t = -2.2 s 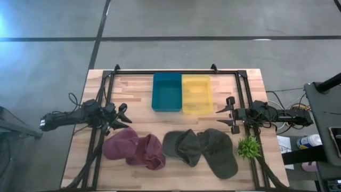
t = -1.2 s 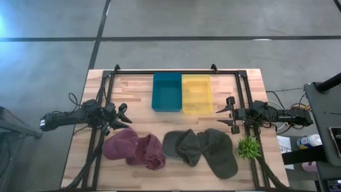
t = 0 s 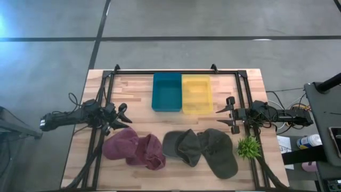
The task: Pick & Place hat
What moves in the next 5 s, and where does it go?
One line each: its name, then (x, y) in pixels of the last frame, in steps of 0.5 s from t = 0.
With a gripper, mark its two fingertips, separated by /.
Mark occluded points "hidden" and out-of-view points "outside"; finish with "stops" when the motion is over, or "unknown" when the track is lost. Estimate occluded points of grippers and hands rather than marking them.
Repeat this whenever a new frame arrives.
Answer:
dark gray baseball cap: (218, 152) (218, 152) (218, 152) (218, 152) (218, 152) (218, 152) (218, 152) (219, 152) (219, 151) (217, 145) (214, 140)
robot's left gripper: (132, 123)/(129, 127) (132, 120)/(130, 124) (114, 100)/(110, 102) (122, 93)/(119, 93) (130, 98)/(127, 99) (131, 100)/(128, 101) (136, 106)/(135, 106) (137, 107)/(136, 108) (137, 107)/(136, 107) (137, 105)/(136, 105) (137, 105)/(136, 105)
robot's right gripper: (217, 120)/(216, 114) (216, 119)/(216, 112) (222, 113)/(219, 109) (232, 109)/(226, 108) (220, 136)/(216, 134) (214, 152)/(215, 149) (223, 166)/(222, 161) (234, 184)/(231, 179) (233, 177)/(231, 172) (224, 161)/(223, 157) (222, 156)/(222, 152)

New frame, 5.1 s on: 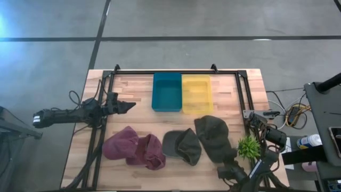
dark gray baseball cap: (214, 139) (214, 139) (213, 138) (212, 137) (211, 134) (208, 129) (207, 125) (202, 115) (193, 101) (187, 109) (184, 111)
robot's left gripper: (137, 105)/(136, 105) (137, 105)/(136, 105) (138, 106)/(137, 106) (138, 107)/(137, 107) (138, 107)/(138, 107) (138, 107)/(138, 107) (138, 107)/(138, 107) (138, 103)/(137, 103) (147, 101)/(148, 102) (170, 102)/(170, 104) (182, 99)/(183, 101)
robot's right gripper: (222, 155)/(221, 151) (228, 165)/(228, 160) (227, 168)/(226, 164) (226, 162)/(225, 158) (219, 150)/(219, 147) (214, 141)/(214, 139) (214, 129)/(215, 129) (228, 97)/(228, 97) (216, 101)/(216, 101) (208, 109)/(209, 109) (199, 111)/(199, 111)

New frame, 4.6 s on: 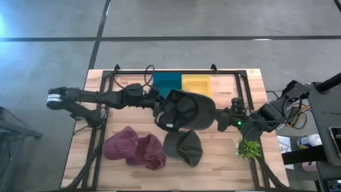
dark gray baseball cap: (186, 110) (184, 111) (178, 109) (172, 108) (169, 107) (171, 106) (170, 108) (167, 114) (164, 117) (164, 114) (164, 114)
robot's left gripper: (175, 103)/(175, 105) (178, 98)/(180, 100) (171, 100)/(173, 102) (171, 99)/(173, 101) (169, 99)/(171, 103) (136, 92)/(139, 95) (158, 100)/(160, 103) (168, 102)/(170, 106) (164, 108)/(166, 112) (147, 103)/(149, 107) (159, 116)/(161, 120)
robot's right gripper: (207, 110)/(208, 110) (199, 111)/(199, 111) (198, 104)/(198, 104) (191, 102)/(191, 102) (187, 104)/(187, 104) (192, 102)/(192, 102) (191, 105)/(191, 105) (179, 112)/(179, 112) (174, 119)/(174, 119) (175, 115)/(175, 115) (174, 114)/(174, 114)

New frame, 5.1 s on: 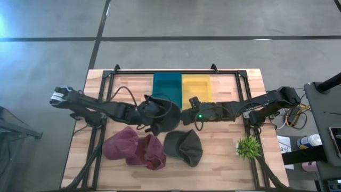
dark gray baseball cap: (164, 115) (165, 111) (171, 103) (193, 86) (198, 87) (198, 89) (198, 91) stops
robot's left gripper: (162, 116)/(164, 119) (158, 107)/(160, 111) (144, 100)/(146, 103) (141, 102)/(144, 105) (143, 104)/(146, 107) (143, 104)/(146, 107) (143, 103)/(146, 107) (143, 104)/(146, 107) (144, 108)/(147, 112) (154, 129)/(154, 133) (162, 147)/(160, 151)
robot's right gripper: (174, 115)/(174, 115) (174, 114)/(174, 114) (179, 104)/(179, 104) (207, 90)/(208, 90) (209, 91)/(209, 91) (202, 89)/(202, 89) (200, 99)/(200, 95) (205, 107)/(205, 100) (203, 107)/(203, 102) (197, 134)/(197, 128) (200, 145)/(201, 140)

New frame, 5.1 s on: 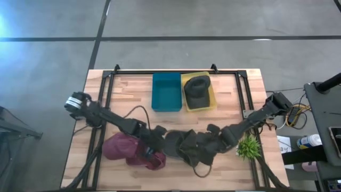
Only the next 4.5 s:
dark gray baseball cap: (184, 147) (184, 148) (184, 148) (185, 147) (189, 143) (196, 127) (207, 102) (198, 82) (202, 88) (202, 90)
robot's left gripper: (164, 149)/(162, 153) (171, 154)/(170, 158) (173, 156)/(172, 160) (171, 155)/(171, 159) (178, 148)/(179, 152) (185, 147)/(185, 147) (201, 108)/(201, 108) (193, 87)/(193, 87) (199, 92)/(199, 92) (197, 96)/(198, 96)
robot's right gripper: (201, 148)/(203, 143) (208, 159)/(209, 153) (209, 161)/(211, 156) (209, 163)/(211, 157) (209, 163)/(211, 157) (216, 167)/(218, 162) (223, 158)/(225, 156) (217, 143)/(218, 142) (216, 140)/(218, 139) (216, 140)/(218, 139)

